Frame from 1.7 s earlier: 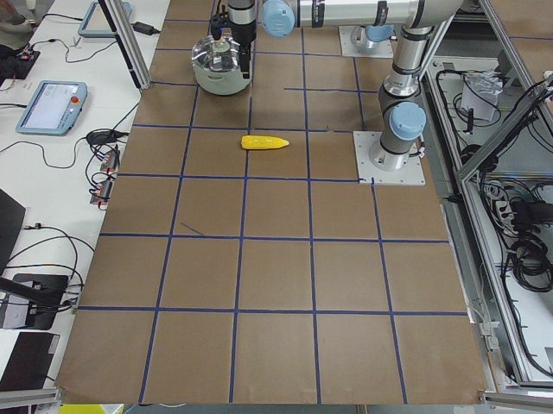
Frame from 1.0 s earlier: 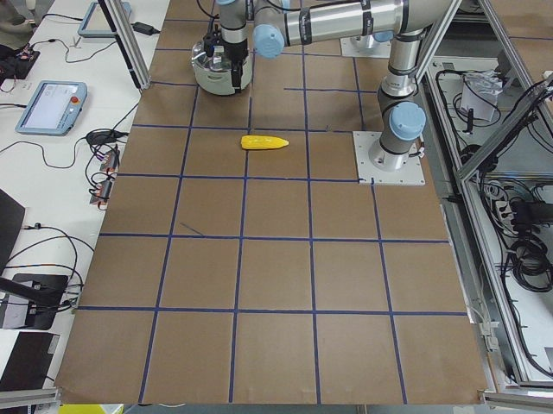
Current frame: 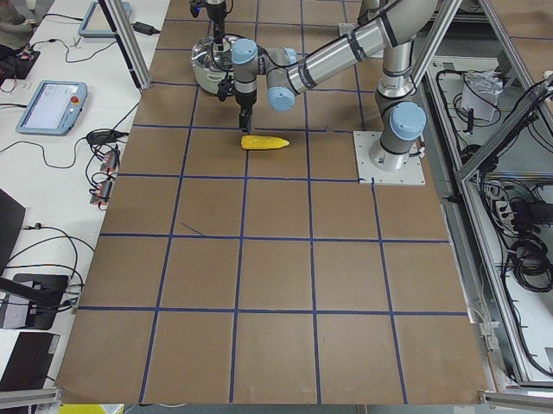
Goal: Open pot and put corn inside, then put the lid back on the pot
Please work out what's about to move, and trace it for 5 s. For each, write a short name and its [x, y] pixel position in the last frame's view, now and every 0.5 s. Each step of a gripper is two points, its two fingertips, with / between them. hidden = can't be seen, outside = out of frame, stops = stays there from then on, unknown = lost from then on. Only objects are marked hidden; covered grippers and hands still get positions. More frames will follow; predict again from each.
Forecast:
yellow corn cob: [264, 142] [264, 143] [265, 144] [265, 145] [264, 142] [259, 107] [251, 71] [242, 56] [234, 52] [226, 48] [222, 56]
glass pot lid: [220, 51] [219, 43] [217, 35] [215, 26] [218, 7] hidden hidden hidden hidden hidden hidden
robot's left gripper: [245, 132]/[248, 116] [250, 138]/[254, 122] [249, 145]/[252, 128] [248, 145]/[250, 132] [247, 141]/[248, 133] [240, 115]/[241, 110] [235, 73]/[234, 68] [221, 53]/[220, 49] [209, 48]/[207, 44] [208, 52]/[206, 48] [209, 54]/[204, 43]
robot's right gripper: [222, 51]/[224, 39] [221, 50]/[223, 41] [218, 43]/[219, 36] [216, 22]/[217, 15] [218, 2]/outside outside outside outside outside stops

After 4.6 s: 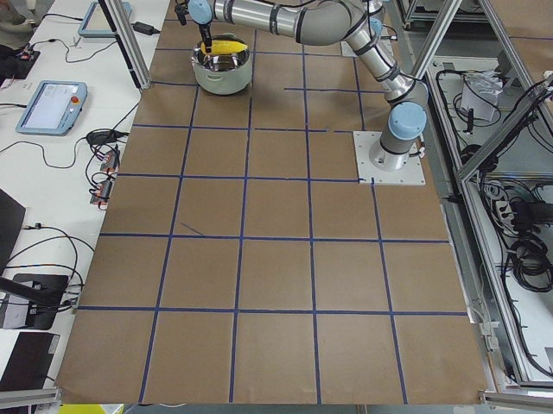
yellow corn cob: [224, 47] [221, 59] [220, 65] stops
robot's left gripper: [208, 53]/[206, 48] [209, 54]/[204, 42] [204, 55]/[203, 41] [210, 57]/[213, 42] [238, 65]/[240, 49] [242, 70]/[244, 53] stops
robot's right gripper: outside outside outside [234, 1]/outside [223, 19]/[224, 12] [219, 40]/[221, 33] [221, 47]/[223, 41] [221, 48]/[223, 42] [221, 49]/[223, 42] [220, 49]/[223, 43] [218, 42]/[221, 30]

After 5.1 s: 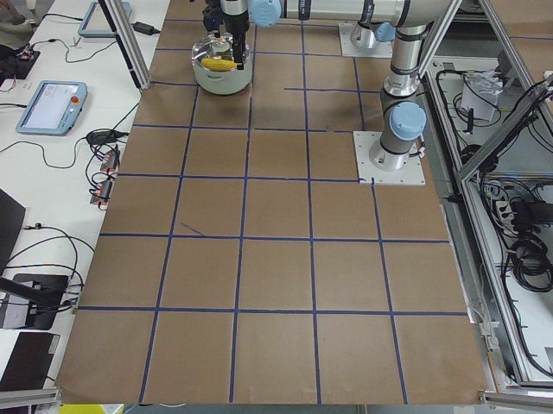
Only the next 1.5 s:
robot's right gripper: [219, 39]/[222, 27] [245, 11]/outside outside outside

